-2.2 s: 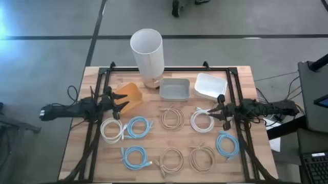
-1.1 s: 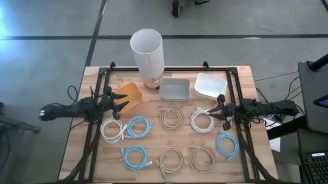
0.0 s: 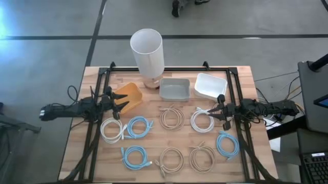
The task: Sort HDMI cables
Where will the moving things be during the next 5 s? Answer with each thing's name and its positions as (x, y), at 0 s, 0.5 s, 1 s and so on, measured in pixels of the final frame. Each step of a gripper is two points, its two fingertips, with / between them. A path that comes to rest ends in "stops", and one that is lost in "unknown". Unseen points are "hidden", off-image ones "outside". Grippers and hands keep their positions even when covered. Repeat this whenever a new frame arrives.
robot's left gripper: (128, 96)/(130, 102) (128, 96)/(130, 102) (128, 96)/(130, 102) (128, 96)/(130, 102) (128, 96)/(130, 102) (128, 96)/(130, 102) (128, 96)/(130, 102) (128, 96)/(130, 102) (129, 98)/(130, 104) (126, 96)/(127, 103) (118, 116)/(118, 122)
robot's right gripper: (208, 115)/(207, 112) (208, 115)/(207, 112) (208, 115)/(207, 112) (208, 115)/(207, 112) (208, 115)/(207, 112) (208, 115)/(207, 112) (208, 115)/(207, 112) (208, 114)/(208, 112) (212, 106)/(211, 103) (210, 104)/(210, 98) (192, 112)/(192, 106)

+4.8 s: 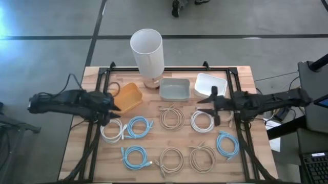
white coiled cable: (112, 130) (112, 130) (112, 130) (112, 130) (113, 130) (114, 126) (116, 122) (118, 110) (121, 96) (119, 94) (121, 94)
blue coiled cable: (138, 127) (138, 127) (138, 127) (138, 127) (139, 127) (142, 128) (145, 129) stops
robot's left gripper: (121, 113)/(121, 118) (116, 122)/(116, 127) (113, 121)/(115, 126) (115, 130)/(117, 136) (115, 134)/(116, 140) (116, 136)/(116, 137) (119, 133)/(119, 133) (125, 122)/(125, 123) (129, 101)/(129, 102) (130, 97)/(130, 97) (130, 94)/(131, 95)
robot's right gripper: (197, 109)/(197, 103) (186, 110)/(186, 104) (182, 110)/(182, 105) stops

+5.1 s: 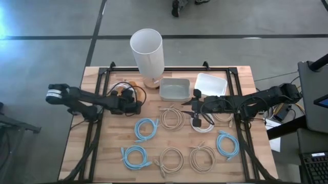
white coiled cable: (202, 121) (202, 121) (202, 121) (202, 121) (202, 121) (202, 121) (202, 121) (201, 121) (196, 118) (187, 116) (178, 114)
robot's left gripper: (130, 94)/(132, 95) (131, 91)/(135, 93) (141, 93)/(143, 96) (150, 104)/(151, 107) (151, 105)/(153, 109) (151, 105)/(152, 109) (151, 105)/(152, 108) (151, 105)/(152, 108) (151, 105)/(152, 108) (153, 105)/(154, 109) (158, 112)/(158, 117)
robot's right gripper: (181, 111)/(182, 105) (181, 111)/(182, 105) (181, 111)/(182, 106) (183, 111)/(184, 106) (182, 113)/(184, 109) (188, 118)/(191, 115) (192, 120)/(195, 118) (189, 123)/(193, 121) (188, 123)/(189, 122) (185, 126)/(185, 126) (177, 124)/(177, 123)

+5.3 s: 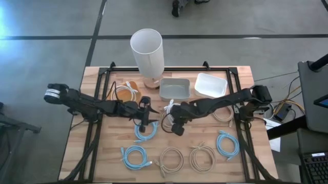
white coiled cable: (173, 113) (168, 116) (167, 117) (166, 117) (162, 113) (158, 109) (142, 100) (130, 97) (128, 95) stops
robot's left gripper: (160, 113)/(159, 120) (163, 113)/(161, 119) (165, 115)/(162, 120) (166, 115)/(165, 118) (164, 117)/(164, 118) (156, 110)/(155, 110) (135, 103)/(135, 103) (125, 99)/(125, 99) (122, 95)/(122, 96) (122, 95)/(122, 96) (123, 92)/(123, 92)

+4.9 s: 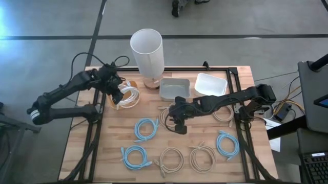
robot's left gripper: (123, 93)/(123, 94) (121, 92)/(122, 92) (118, 89)/(119, 90) (114, 82)/(116, 86) (123, 93)/(125, 97) (136, 103)/(137, 107) (143, 112)/(143, 117) (149, 115)/(149, 120) stops
robot's right gripper: (170, 120)/(170, 116) (170, 120)/(170, 116) (170, 119)/(170, 117) (170, 119)/(170, 117) (169, 121)/(169, 118) (168, 122)/(169, 117) (168, 123)/(169, 117) (175, 117)/(177, 112) (176, 112)/(179, 109) (181, 113)/(184, 111) (183, 114)/(183, 113)

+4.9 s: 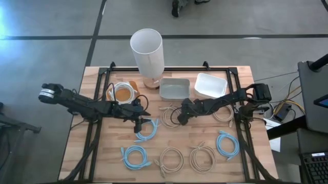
beige coiled cable: (173, 117) (171, 126) (174, 113) (176, 97) (176, 89) stops
robot's left gripper: (150, 115)/(151, 120) (150, 115)/(151, 120) (150, 115)/(151, 120) (150, 115)/(151, 120) (150, 115)/(151, 120) (150, 115)/(151, 120) (150, 115)/(151, 120) (150, 115)/(151, 120) (146, 117)/(146, 122) (144, 118)/(144, 122) (143, 120)/(143, 124)
robot's right gripper: (182, 114)/(184, 113) (178, 117)/(178, 116) (180, 102)/(180, 102) (180, 85)/(180, 85) (183, 74)/(183, 74) (179, 76)/(179, 76) (178, 77)/(178, 75) (176, 78)/(177, 74) (171, 92)/(172, 88) (171, 102)/(172, 98) (170, 105)/(171, 101)

